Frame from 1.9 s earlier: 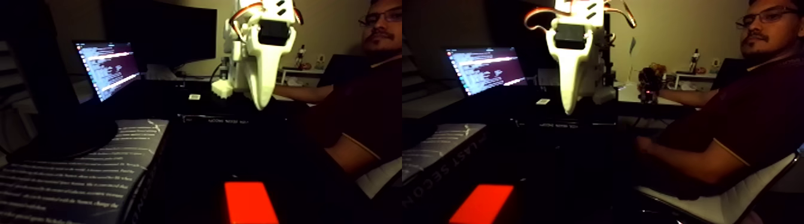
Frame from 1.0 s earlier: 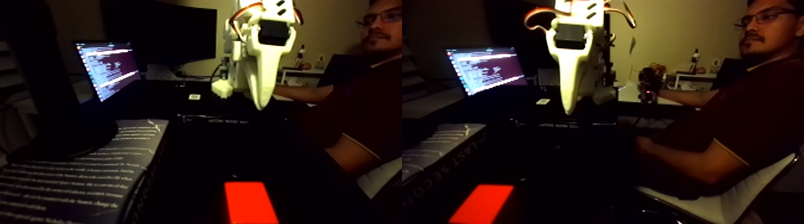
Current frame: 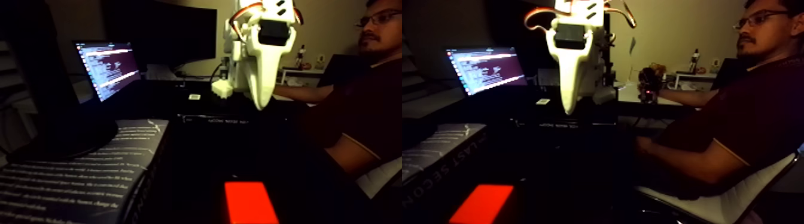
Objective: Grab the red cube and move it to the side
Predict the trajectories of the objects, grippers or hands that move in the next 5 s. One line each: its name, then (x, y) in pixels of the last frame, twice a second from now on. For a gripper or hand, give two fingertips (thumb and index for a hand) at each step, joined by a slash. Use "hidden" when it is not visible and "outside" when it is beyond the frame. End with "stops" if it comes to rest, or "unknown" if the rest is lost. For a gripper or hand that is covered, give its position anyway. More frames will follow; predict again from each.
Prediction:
white robot gripper: (260, 109)/(258, 104) (260, 109)/(258, 104) (260, 109)/(258, 104) (260, 109)/(258, 104) (260, 109)/(258, 104) (260, 109)/(258, 104) (260, 109)/(258, 104) (263, 108)/(257, 104) (268, 107)/(256, 106) (271, 109)/(254, 108) (266, 125)/(251, 117)
hand on the left: (642, 138)/(636, 143) (642, 138)/(636, 143) (642, 138)/(636, 143) (642, 137)/(635, 142) (641, 122)/(632, 126) (646, 91)/(638, 91) (647, 84)/(639, 83) (648, 80)/(640, 79) (649, 73)/(641, 72) (650, 67)/(642, 66) (651, 63)/(643, 63)

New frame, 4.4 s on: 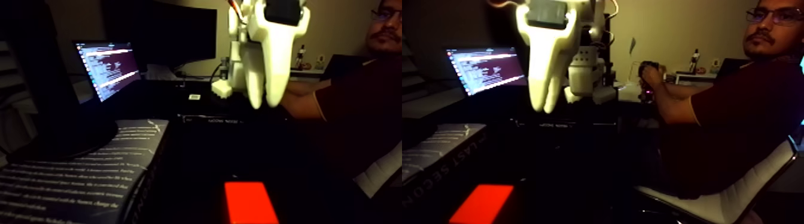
white robot gripper: (273, 106)/(255, 106) (267, 122)/(252, 115) (261, 137)/(249, 124) (254, 152)/(245, 133) (247, 166)/(240, 143) (254, 180)/(246, 151) (288, 197)/(260, 156) (312, 223)/(256, 164) (302, 223)/(250, 170) (293, 223)/(244, 176) (285, 223)/(243, 183)

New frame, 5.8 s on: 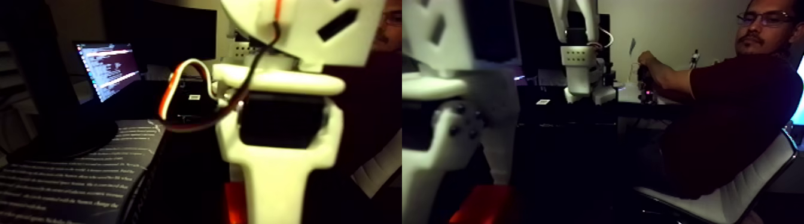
red cube: (251, 208) (250, 205) (248, 201) (248, 196) (263, 155) (290, 84) (224, 44) (154, 58) (125, 106) (126, 124) (129, 125)
white robot gripper: (273, 223)/(246, 193) (258, 223)/(245, 192) (249, 222)/(245, 190) (247, 217)/(244, 185) (263, 173)/(255, 148) (295, 94)/(275, 87) (217, 44)/(229, 52) (134, 63)/(163, 61) (96, 119)/(135, 106) (97, 129)/(133, 116) (107, 133)/(134, 118)
hand on the right: (655, 81)/(647, 83) (655, 81)/(647, 83) (655, 81)/(647, 83) (655, 81)/(647, 83) (655, 80)/(648, 82) (657, 78)/(649, 79) (660, 70)/(652, 69) stops

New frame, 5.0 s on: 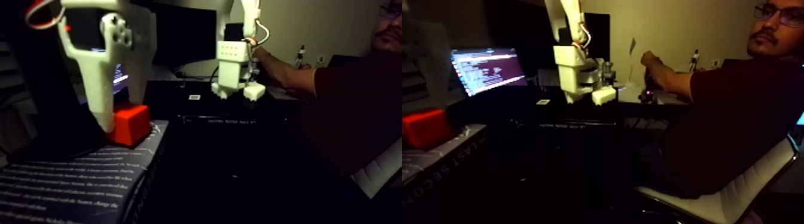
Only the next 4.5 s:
white robot gripper: (107, 133)/(134, 118) (112, 133)/(139, 118) (110, 139)/(144, 115) (100, 148)/(147, 110) (161, 58)/(173, 60) (274, 85)/(251, 83) (264, 103)/(257, 99) (266, 113)/(263, 106) stops
hand on the left: (652, 55)/(644, 55) (652, 55)/(644, 55) (652, 55)/(644, 55) (651, 55)/(643, 55) (649, 59)/(642, 60) (651, 68)/(643, 68) (651, 77)/(644, 77) (648, 85)/(641, 85) (633, 90)/(624, 89) (623, 93)/(614, 91)
hand on the right: (662, 69)/(655, 69) (662, 69)/(655, 69) (662, 69)/(654, 69) (661, 69)/(653, 69) (661, 68)/(653, 66) (661, 73)/(653, 70) (660, 83)/(653, 82) (657, 90)/(649, 91) stops

